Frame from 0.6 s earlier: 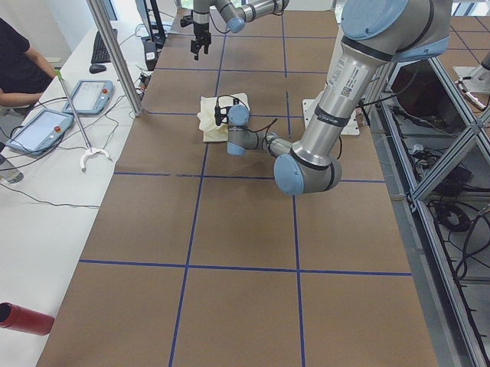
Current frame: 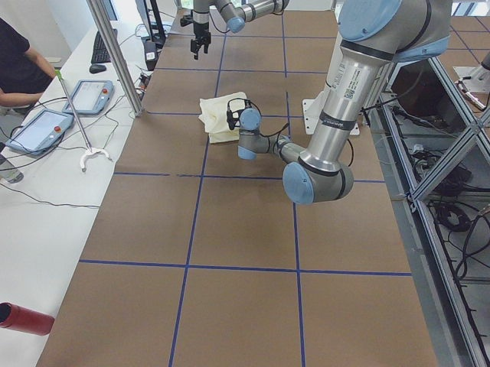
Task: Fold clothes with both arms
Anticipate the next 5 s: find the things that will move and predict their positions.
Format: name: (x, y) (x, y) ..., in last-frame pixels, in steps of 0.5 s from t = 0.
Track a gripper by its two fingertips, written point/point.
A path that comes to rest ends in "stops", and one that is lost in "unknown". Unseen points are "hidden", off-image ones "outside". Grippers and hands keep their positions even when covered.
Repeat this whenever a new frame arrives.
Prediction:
robot's left gripper: (251, 124)/(249, 106) (261, 123)/(258, 105) (255, 132)/(251, 115) (252, 124)/(248, 110) (250, 125)/(248, 116) (250, 126)/(248, 118) (250, 123)/(249, 122) (251, 124)/(251, 124) (254, 130)/(254, 130) (243, 140)/(242, 129) (196, 170)/(201, 152)
robot's right gripper: (197, 60)/(206, 54) (197, 59)/(206, 53) (199, 58)/(207, 52) (200, 58)/(208, 53) (200, 59)/(208, 53) (200, 59)/(209, 53) (201, 60)/(209, 54) (201, 60)/(209, 54) (201, 60)/(209, 54) (201, 55)/(208, 49) (202, 36)/(207, 28)

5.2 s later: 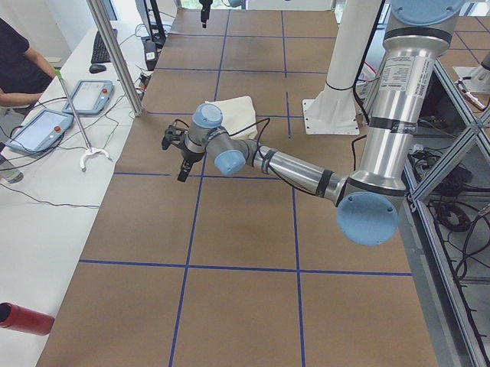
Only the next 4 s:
robot's left gripper: (180, 180)/(188, 162) (151, 227)/(170, 208) (173, 264)/(194, 241) (182, 279)/(198, 253) (199, 255)/(208, 230) (212, 265)/(220, 239) (212, 272)/(221, 246) stops
robot's right gripper: (205, 28)/(208, 20) (224, 8)/(223, 1) (240, 5)/outside (243, 5)/outside (247, 6)/(247, 0) stops

